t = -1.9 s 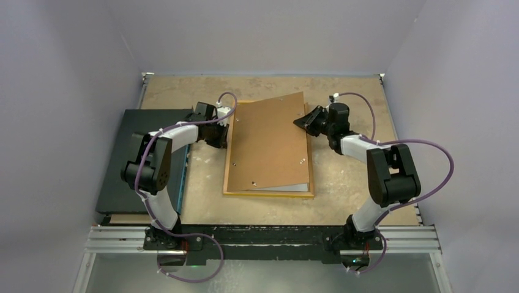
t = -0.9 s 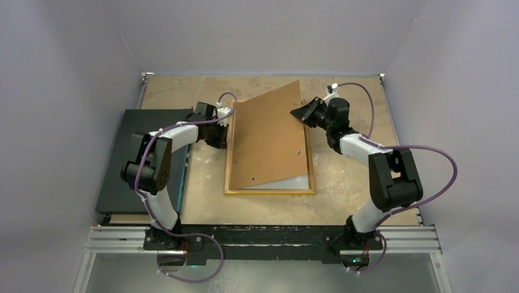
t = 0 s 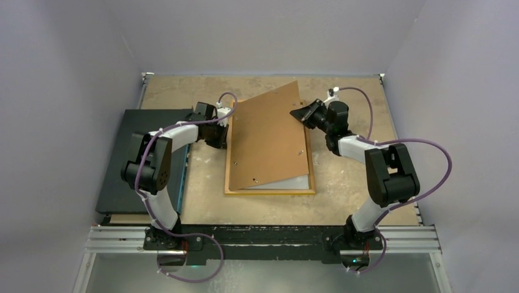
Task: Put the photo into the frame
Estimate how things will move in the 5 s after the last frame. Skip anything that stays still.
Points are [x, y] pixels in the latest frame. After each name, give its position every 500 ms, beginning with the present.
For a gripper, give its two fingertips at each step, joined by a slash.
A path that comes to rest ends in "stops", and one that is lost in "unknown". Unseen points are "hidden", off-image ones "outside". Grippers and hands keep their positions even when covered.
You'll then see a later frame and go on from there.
robot's right gripper: [291, 112]/[291, 112] [292, 112]/[292, 112] [292, 113]/[292, 113] [283, 112]/[295, 118] [281, 123]/[301, 128] [284, 122]/[305, 125] [269, 125]/[284, 127] [237, 154]/[248, 152] [232, 163]/[242, 161] [228, 165]/[237, 162] [225, 168]/[233, 165]

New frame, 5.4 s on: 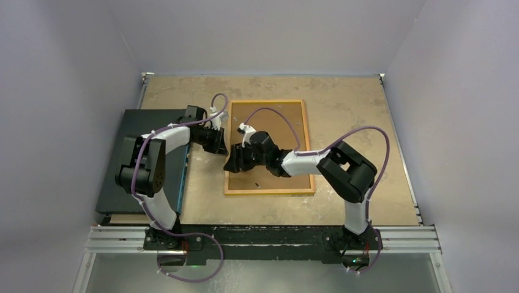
robot's left gripper: [226, 153]/[228, 154] [226, 153]/[227, 154] [226, 153]/[227, 154] [226, 153]/[227, 154] [226, 153]/[227, 154] [226, 154]/[227, 154] [226, 154]/[227, 154] [224, 151]/[226, 152] [220, 156]/[222, 157] [231, 163]/[233, 164] [220, 129]/[226, 130]
robot's right gripper: [224, 167]/[233, 164] [228, 165]/[237, 161] [227, 165]/[236, 162] [226, 168]/[234, 165] [225, 167]/[232, 164] [224, 166]/[231, 163] [223, 165]/[230, 163] [227, 155]/[238, 151] [248, 149]/[260, 148] [247, 126]/[259, 126] [239, 121]/[249, 120]

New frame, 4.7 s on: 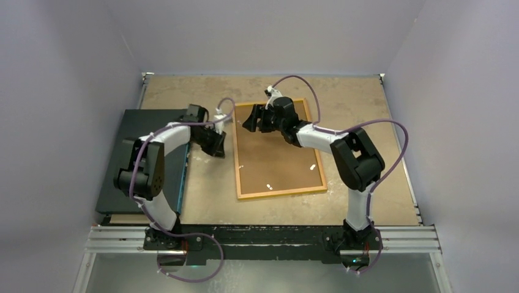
robot's left gripper: [223, 155]/[225, 156] [227, 135]/[233, 134] [233, 135]/[235, 135] stops
robot's right gripper: [244, 125]/[256, 124] [237, 120]/[247, 119] [234, 122]/[244, 121] [233, 123]/[241, 122] [233, 123]/[240, 122] [233, 123]/[239, 122] [232, 123]/[238, 122] [231, 123]/[238, 124] [230, 122]/[237, 124] stops

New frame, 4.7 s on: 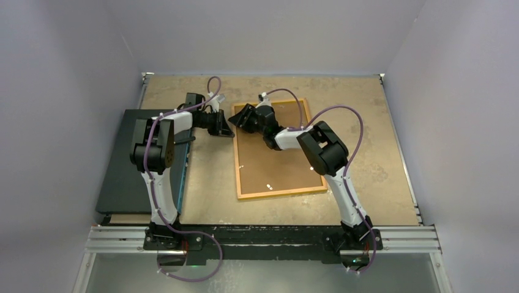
wooden picture frame: [277, 148] [277, 148] [277, 148] [280, 146] [285, 141] [287, 139] [287, 139] [287, 139] [290, 146] [290, 154] [291, 156]
brown backing board: [277, 148] [277, 148] [277, 148] [280, 146] [285, 141] [287, 139] [287, 139] [287, 139] [290, 146] [290, 153] [291, 155]
robot's left gripper: [233, 135]/[234, 135] [227, 137]/[230, 137] [232, 154]/[234, 156] [240, 161]/[242, 164] [271, 181]/[272, 185] [257, 157]/[262, 166] [219, 107]/[233, 117] [226, 125]/[234, 128] [235, 143]/[239, 146] [234, 162]/[238, 165] [234, 151]/[239, 152]
robot's right gripper: [229, 120]/[236, 123] [236, 113]/[250, 119] [304, 101]/[320, 111] [295, 102]/[311, 111] [260, 96]/[276, 102] [265, 97]/[281, 103] [320, 107]/[337, 119] [331, 124]/[346, 137] [328, 126]/[342, 139] [331, 122]/[346, 134] [281, 118]/[296, 126]

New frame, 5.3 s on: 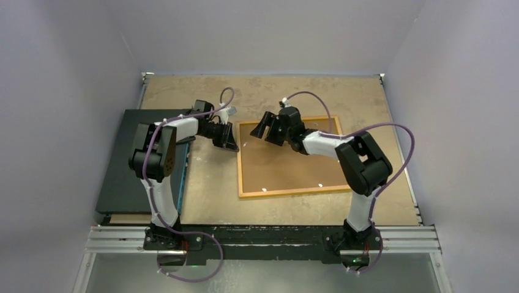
robot's left gripper: [237, 149]/[238, 150] [237, 150]/[238, 150] [237, 150]/[238, 150] [237, 150]/[238, 150] [237, 149]/[238, 150] [237, 149]/[238, 150] [237, 149]/[238, 150] [237, 150]/[237, 150] [229, 143]/[230, 144] [235, 164]/[236, 165] [239, 170]/[240, 171]
robot's right gripper: [252, 133]/[265, 138] [239, 136]/[250, 140] [238, 138]/[248, 142] [240, 140]/[248, 144] [237, 139]/[246, 143] [234, 139]/[241, 142] [233, 140]/[240, 142] [233, 140]/[241, 142] [268, 106]/[283, 114] [338, 107]/[352, 121] [324, 106]/[338, 119]

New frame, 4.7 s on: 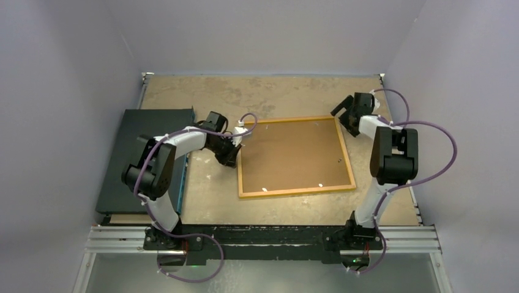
wooden picture frame: [292, 156] [293, 154] [288, 147] [286, 145] [287, 145] [289, 148] [289, 154] stops
brown backing board: [292, 155] [293, 154] [288, 147] [286, 145] [287, 145] [289, 148] [289, 154] stops
robot's left gripper: [235, 166]/[236, 167] [246, 183]/[246, 184] [257, 186]/[261, 197] [235, 141]/[242, 151] [236, 138]/[237, 139] [239, 153]/[239, 153] [237, 164]/[240, 166] [239, 166]/[241, 167] stops
robot's right gripper: [333, 115]/[347, 129] [303, 95]/[317, 105] [266, 100]/[283, 106] [287, 94]/[305, 102] [285, 124]/[300, 130] [268, 134]/[282, 138] [251, 145]/[262, 146] [248, 151]/[257, 152] [246, 155]/[254, 155] [244, 157]/[251, 157] [246, 159]/[253, 159]

